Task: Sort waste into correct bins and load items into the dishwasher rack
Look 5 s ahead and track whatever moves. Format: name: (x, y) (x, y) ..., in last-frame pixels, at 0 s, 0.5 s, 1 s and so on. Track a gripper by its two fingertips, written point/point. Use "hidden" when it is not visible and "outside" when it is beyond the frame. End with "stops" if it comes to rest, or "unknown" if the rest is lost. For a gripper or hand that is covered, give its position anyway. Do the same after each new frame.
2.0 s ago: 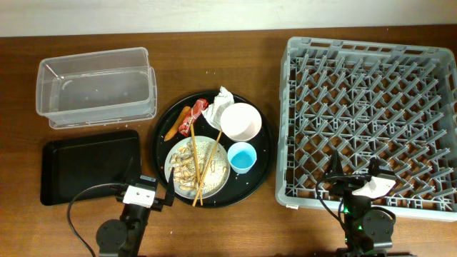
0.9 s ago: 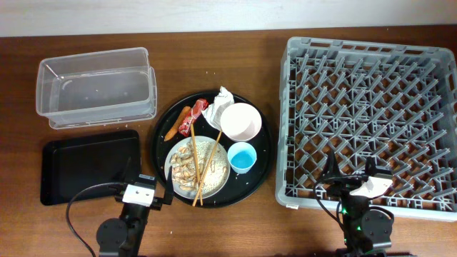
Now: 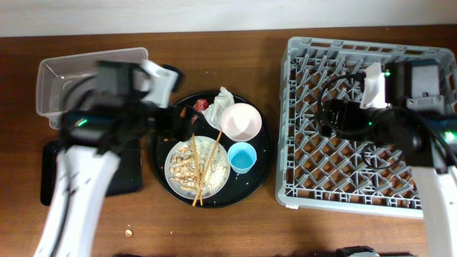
blue cup: (242, 157) (242, 157) (218, 86) (298, 103) (378, 120) (398, 156) (383, 171) (383, 171) (383, 171) hidden hidden
pink bowl: (241, 122) (241, 122) (241, 122) (241, 122) (241, 122) (241, 122) (241, 122) (245, 119) (297, 97) (371, 80) (376, 81)
robot's left gripper: (171, 108)/(203, 118) (232, 149)/(236, 150) (204, 87)/(204, 87) (228, 89)/(228, 89) (220, 93)/(230, 88) (205, 95)/(223, 89) (199, 108)/(227, 115) (105, 109)/(153, 100) stops
robot's right gripper: (315, 115)/(354, 122) (316, 123)/(355, 134) (292, 120)/(322, 121) (242, 103)/(262, 86) (285, 100)/(300, 93) (387, 147)/(411, 164) (307, 118)/(336, 122) (248, 127)/(257, 127) (393, 86)/(394, 87) (380, 81)/(380, 81) (352, 84)/(359, 82)

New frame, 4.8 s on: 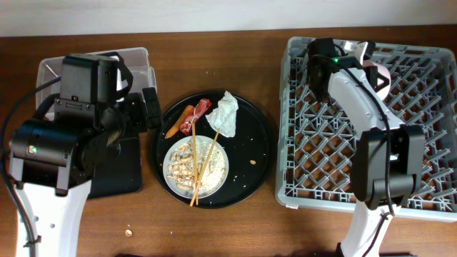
pink bowl: (376, 81) hidden (338, 100) (338, 100) (338, 100) (338, 100) hidden hidden (338, 100) stops
wooden chopstick: (205, 168) (205, 168) (205, 168) (231, 160) (263, 150) (295, 140) stops
wooden chopstick: (195, 163) (195, 163) (195, 163) (196, 163) (197, 163) (198, 163) (253, 152) (296, 142) stops
robot's left gripper: (106, 110)/(153, 100) (106, 110)/(153, 100) (106, 110)/(154, 100) (106, 110)/(154, 101) (106, 110)/(154, 101) (107, 110)/(155, 100) (108, 110)/(155, 101) (108, 110)/(155, 101) (108, 110)/(155, 101) (109, 110)/(156, 101) (214, 109)/(238, 112)
robot's right gripper: (387, 79)/(387, 79) (273, 99)/(295, 96) (195, 165)/(207, 163) (245, 125)/(246, 126) (232, 135)/(250, 131) (195, 176)/(199, 174) (289, 110)/(289, 110) (291, 121)/(333, 118) (343, 154)/(381, 162) (335, 151)/(369, 157) (334, 151)/(369, 157)

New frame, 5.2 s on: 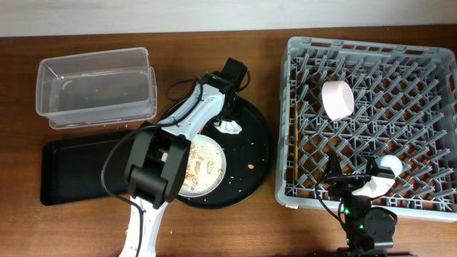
crumpled white napkin: (226, 120) hidden (135, 89) (135, 89) (135, 89) (135, 89) (135, 89) (135, 89) (135, 89) (135, 89) hidden
red wrapper: hidden (202, 116) (206, 118) (124, 80) (118, 86) (116, 89) (116, 89) (116, 89) (116, 89) (116, 89) hidden
carrot: hidden (183, 119) hidden (183, 119) (183, 119) (183, 117) (124, 160) (113, 173) (114, 174) stops
grey plate: (193, 166) (193, 166) (193, 166) (193, 167) (193, 167) (193, 167) (193, 167) (193, 167) (196, 168) (179, 137) (127, 146)
rice and food scraps: (193, 166) (193, 166) (193, 167) (193, 168) (193, 168) (193, 168) (193, 168) (193, 168) (196, 168) (177, 138) (121, 153)
robot's left gripper: (225, 113)/(229, 114) (112, 76)/(137, 65) (197, 121)/(210, 124) (125, 66)/(126, 66) (184, 115)/(201, 119) (186, 114)/(192, 115) (100, 142)/(106, 138) (144, 140)/(162, 133) (224, 181)/(229, 184) (210, 151)/(210, 151) (158, 131)/(158, 131)

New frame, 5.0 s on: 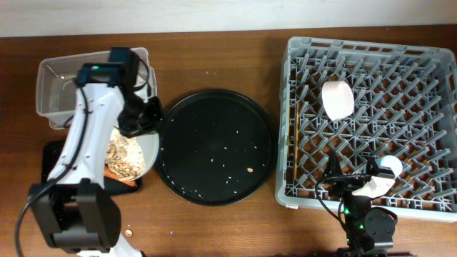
grey plate: (127, 146) (102, 147) (127, 131) (253, 97) (295, 93) (301, 103) (303, 109) stops
rice and food scraps: (121, 153) (89, 177) (91, 174) stops
robot's left gripper: (158, 131)/(158, 131) (115, 134)/(115, 134) (95, 141)/(95, 141) (277, 83)/(277, 83) (297, 90)/(297, 90) (265, 96)/(281, 94) (116, 130)/(159, 124) (107, 126)/(154, 132) (122, 159)/(162, 162) (125, 161)/(164, 164) (125, 161)/(164, 164)

